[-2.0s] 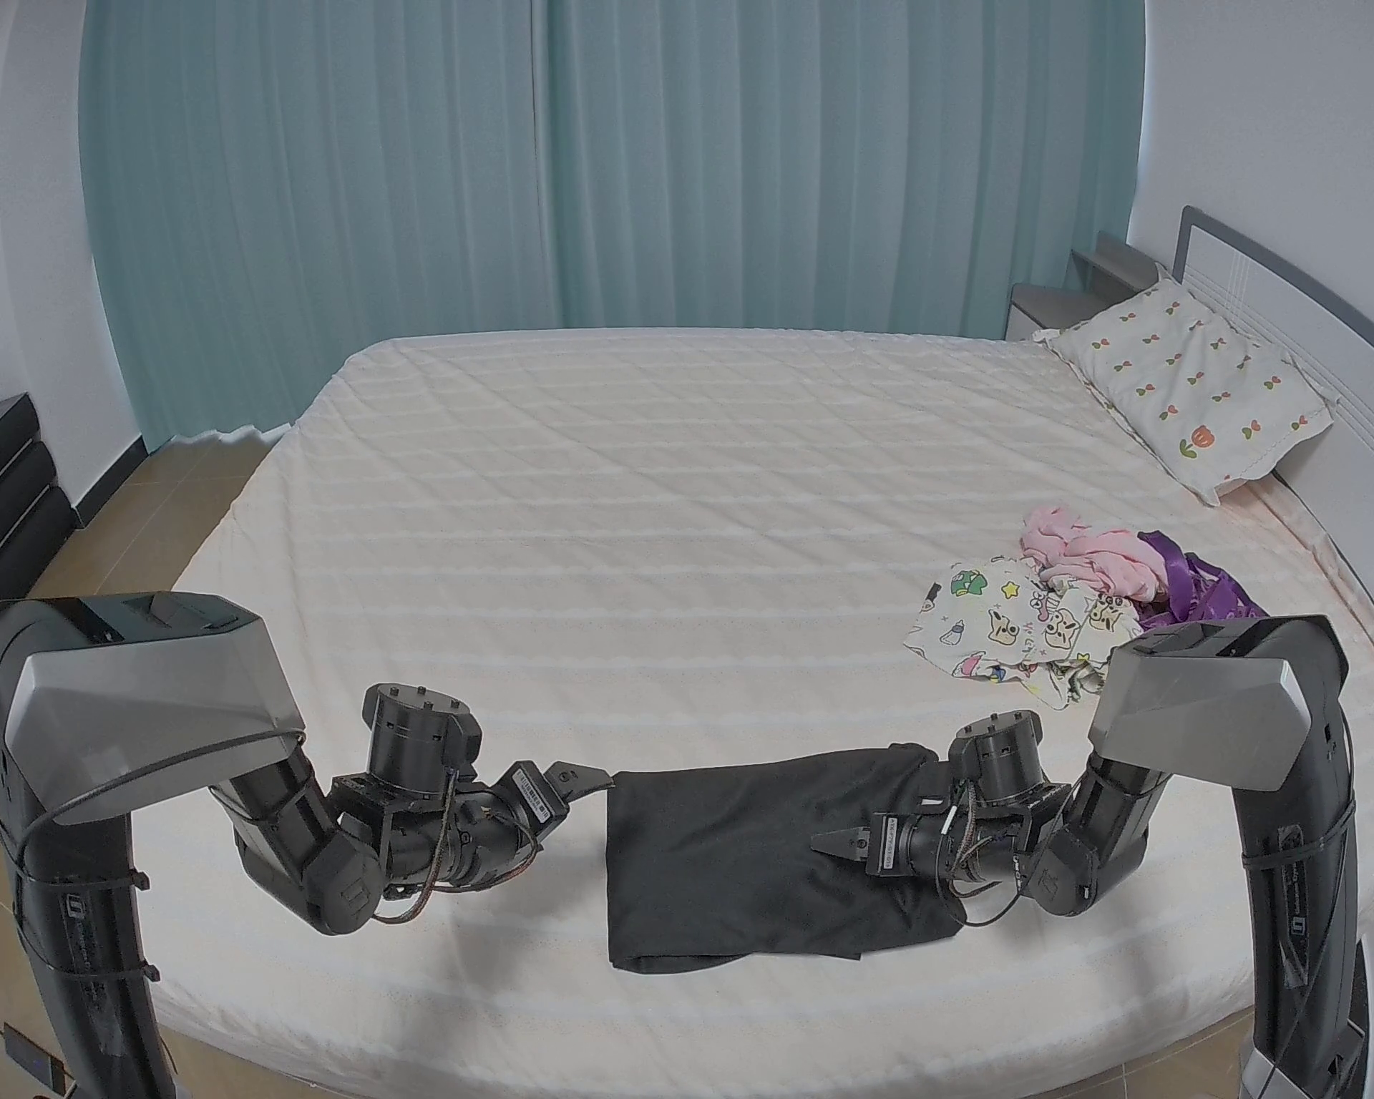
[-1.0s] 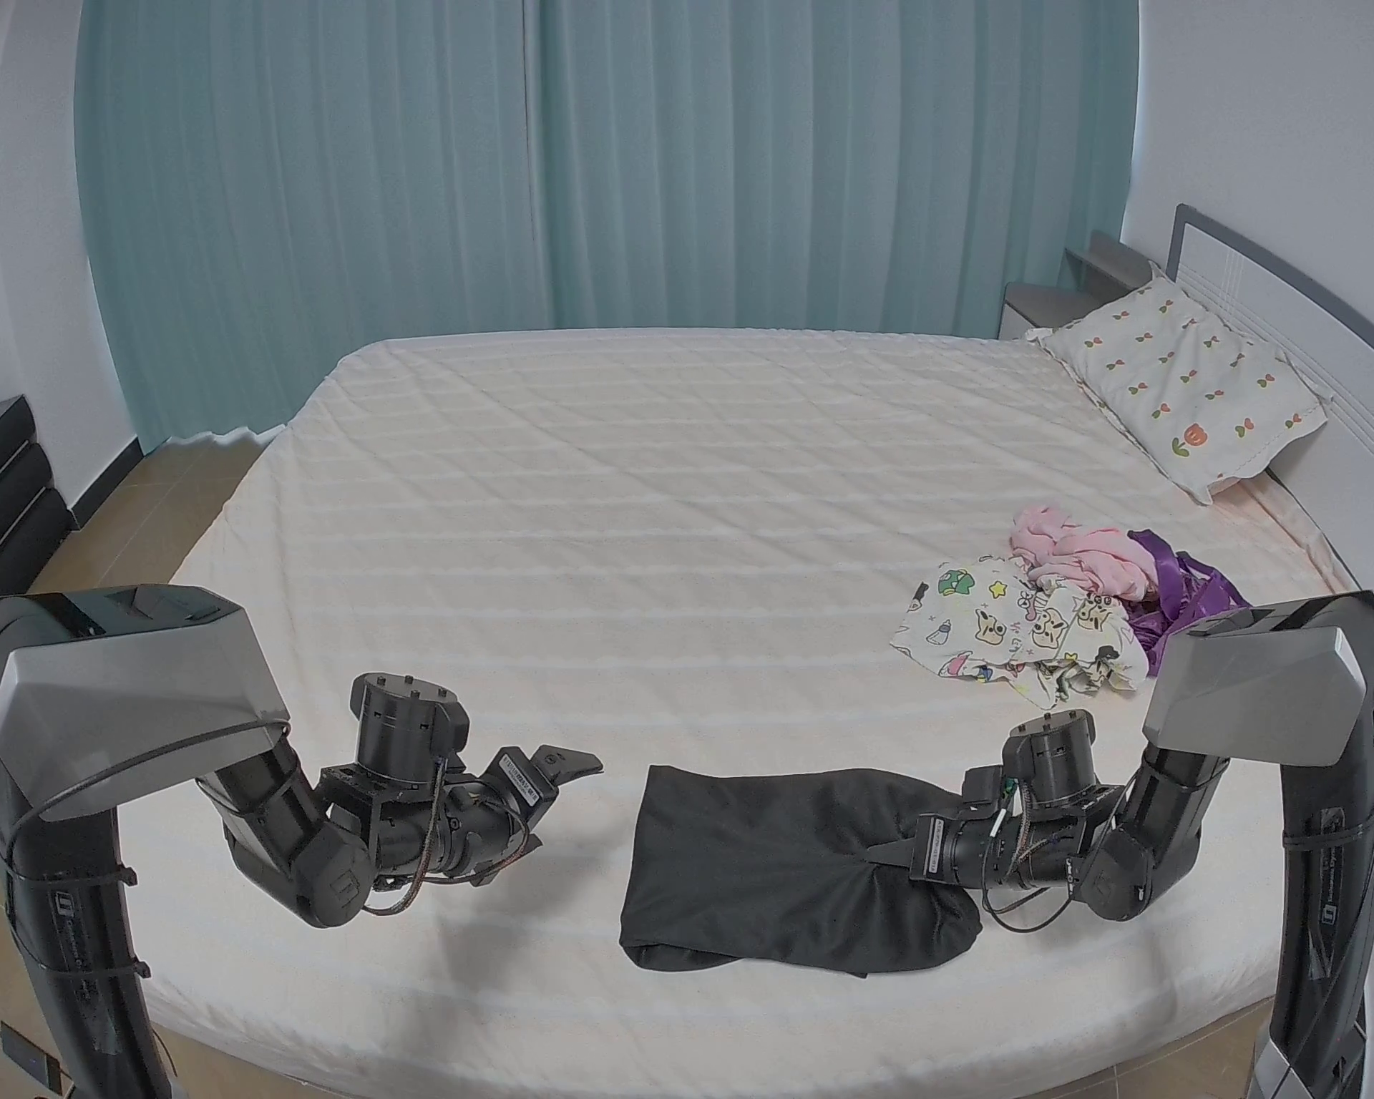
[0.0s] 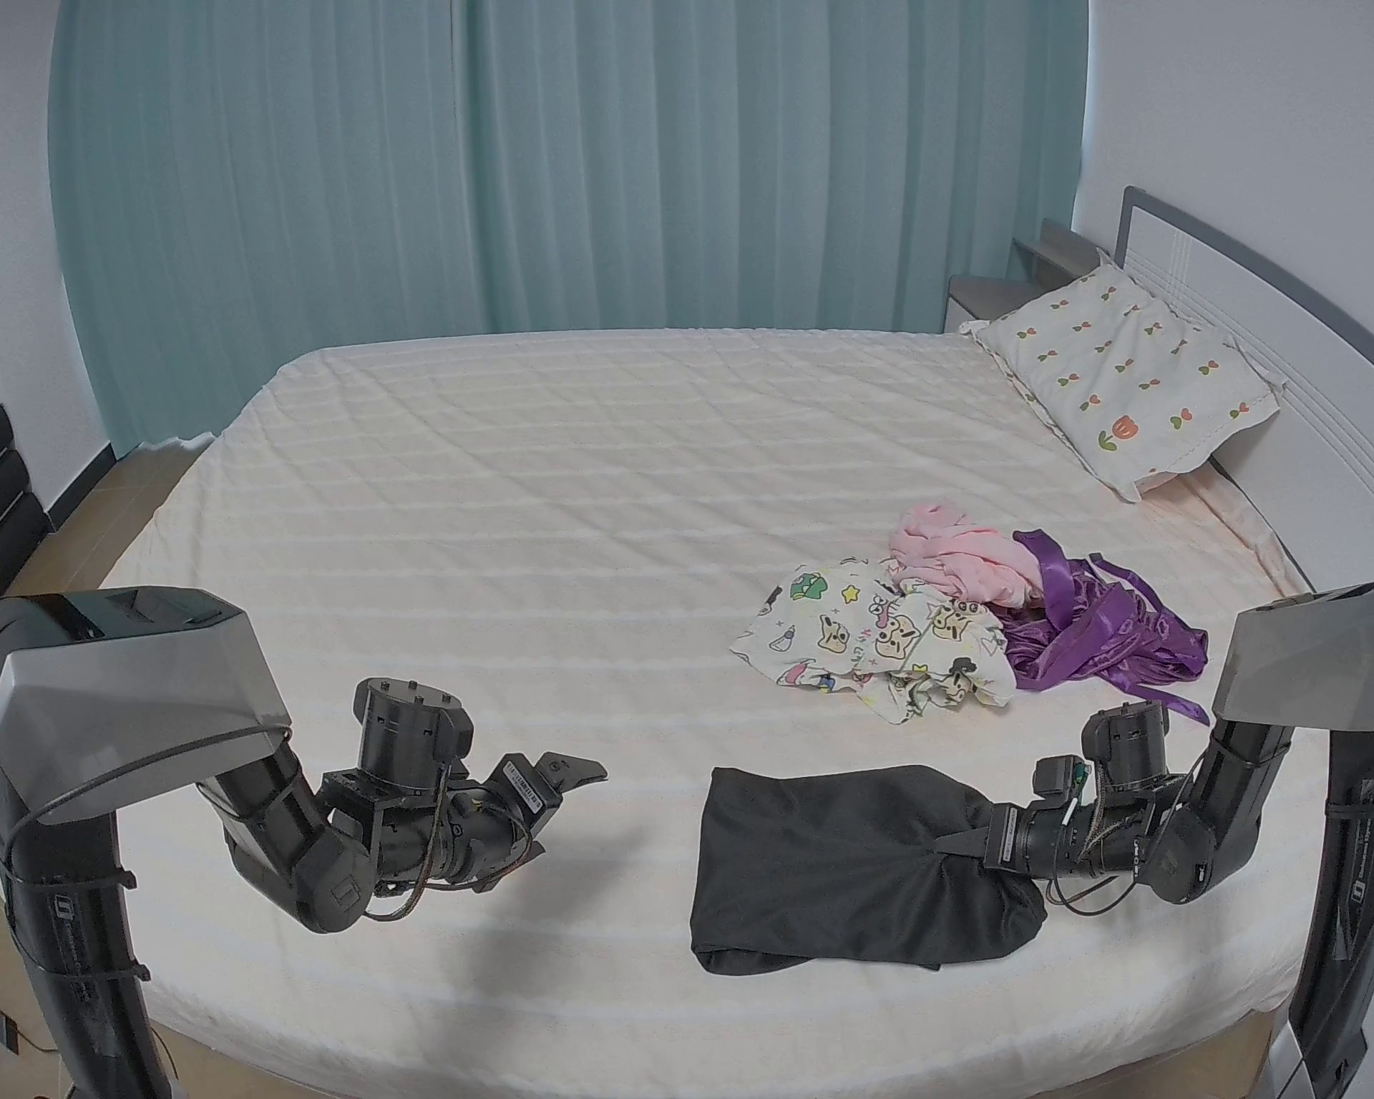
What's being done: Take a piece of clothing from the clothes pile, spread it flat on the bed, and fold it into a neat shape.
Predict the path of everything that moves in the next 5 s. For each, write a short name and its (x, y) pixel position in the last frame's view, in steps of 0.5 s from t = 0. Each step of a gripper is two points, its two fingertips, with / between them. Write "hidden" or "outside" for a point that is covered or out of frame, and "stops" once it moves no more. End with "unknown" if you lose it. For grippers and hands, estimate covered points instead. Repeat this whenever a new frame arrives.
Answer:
black folded garment: (865, 869) (856, 876) (848, 883) (846, 883) (846, 882) (846, 882) (846, 882) (844, 850) stops
robot's right gripper: (939, 842)/(946, 844) (936, 842)/(944, 844) (935, 800)/(992, 825) (963, 788)/(1017, 820) (993, 799)/(997, 802) (995, 792)/(1009, 797) (982, 812)/(1048, 820) (979, 863)/(1039, 852) (993, 889)/(1001, 887) (1011, 921)/(1014, 920) (994, 904)/(1049, 888)

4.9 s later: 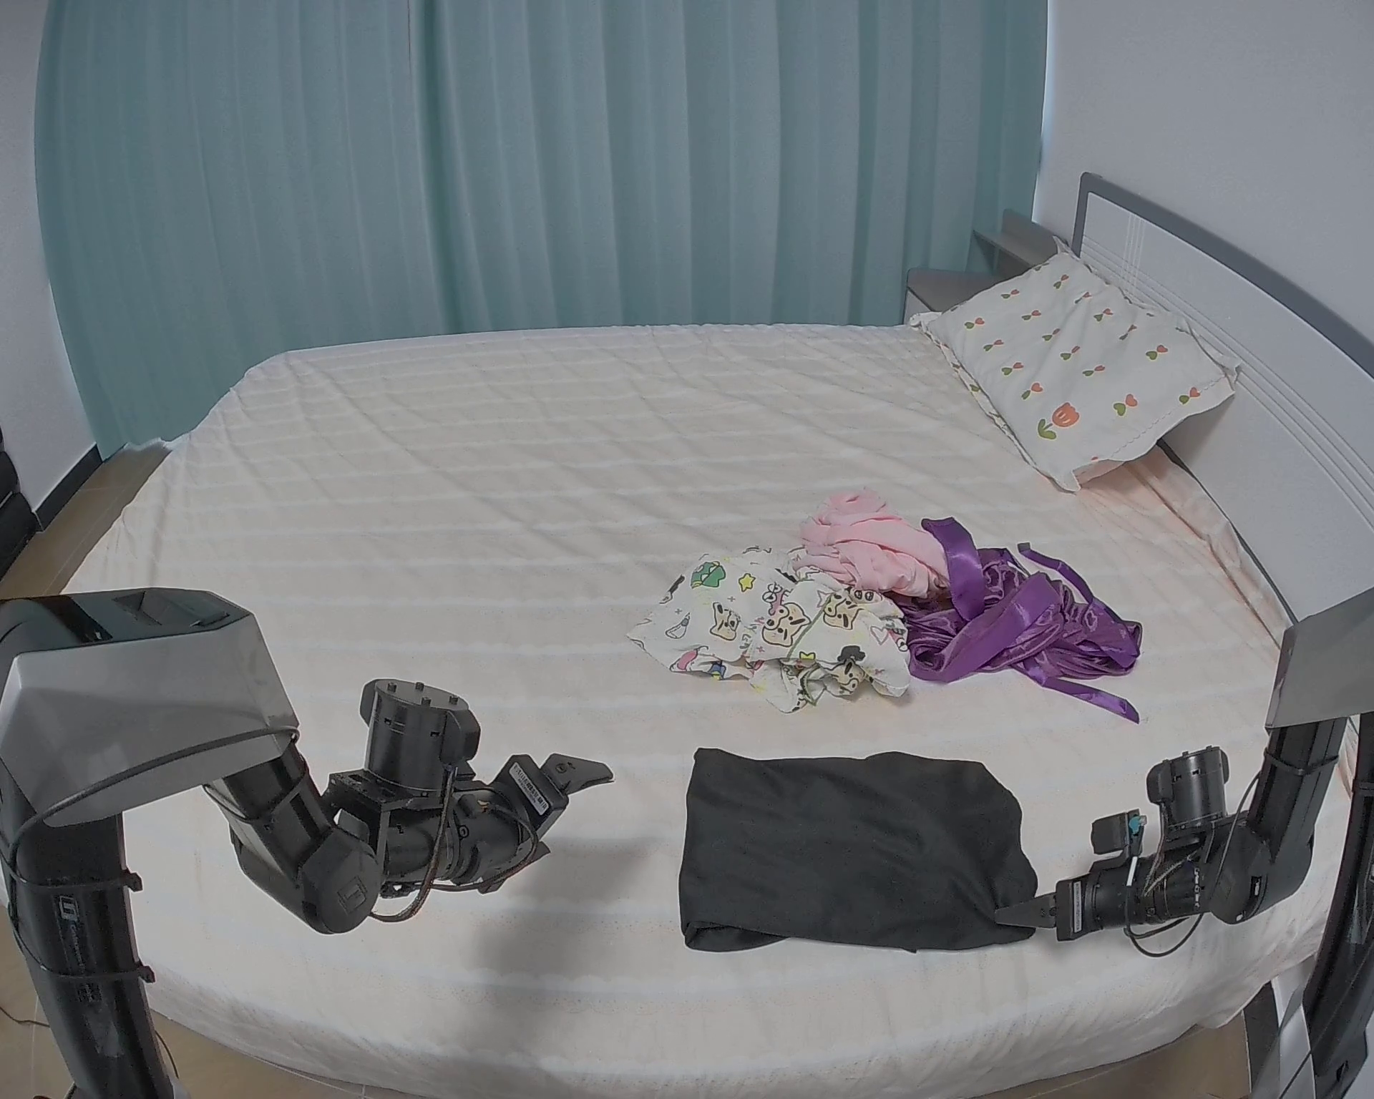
robot's left gripper: (545, 846)/(606, 774) (545, 845)/(606, 773) (544, 844)/(605, 772) (544, 845)/(605, 773) (544, 845)/(605, 773) (544, 845)/(605, 773) (505, 792)/(572, 719) (343, 719)/(413, 635) (144, 763)/(202, 687) (15, 794)/(64, 742) outside
robot's right gripper: (1000, 912)/(1036, 902) (995, 803)/(1051, 817) (946, 750)/(1003, 776) (974, 762)/(977, 764) (991, 744)/(994, 746) (983, 731)/(1014, 752) (1029, 665)/(1078, 712) (1151, 608)/(1195, 656) (1238, 804)/(1275, 805) (1224, 983)/(1271, 921) (1250, 970)/(1313, 901)

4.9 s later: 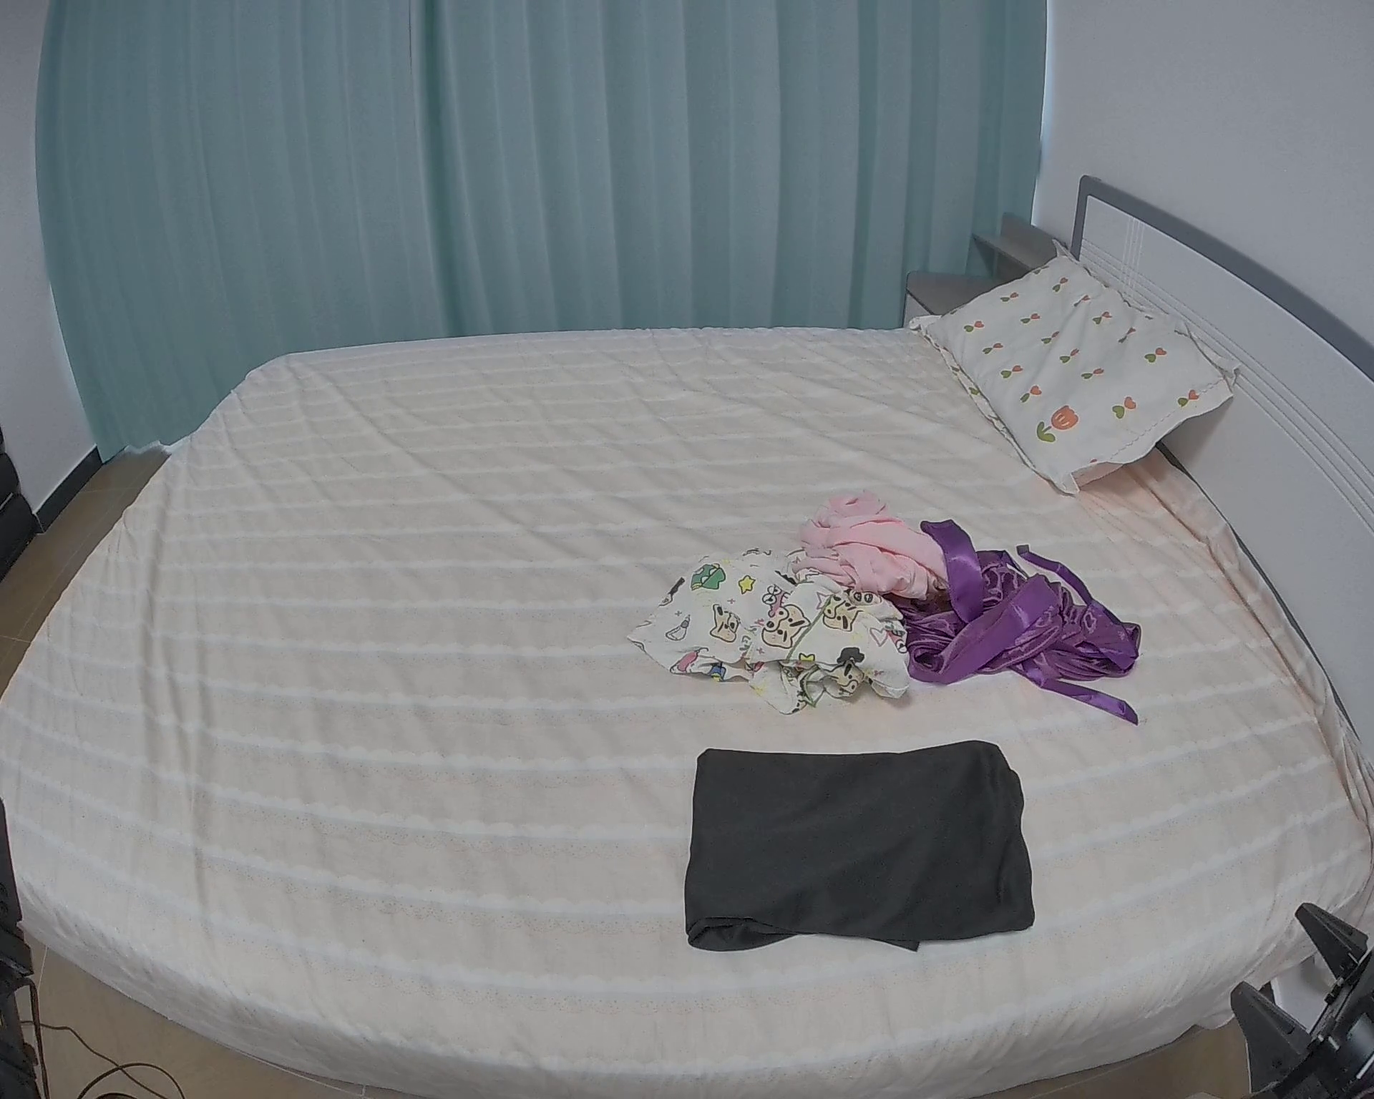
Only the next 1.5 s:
robot's left gripper: outside outside (44, 902)/(132, 941) (66, 912)/(166, 971)
robot's right gripper: (1242, 982)/(1301, 908) (1278, 940)/(1345, 883) (1281, 938)/(1352, 879) (1286, 931)/(1362, 874)

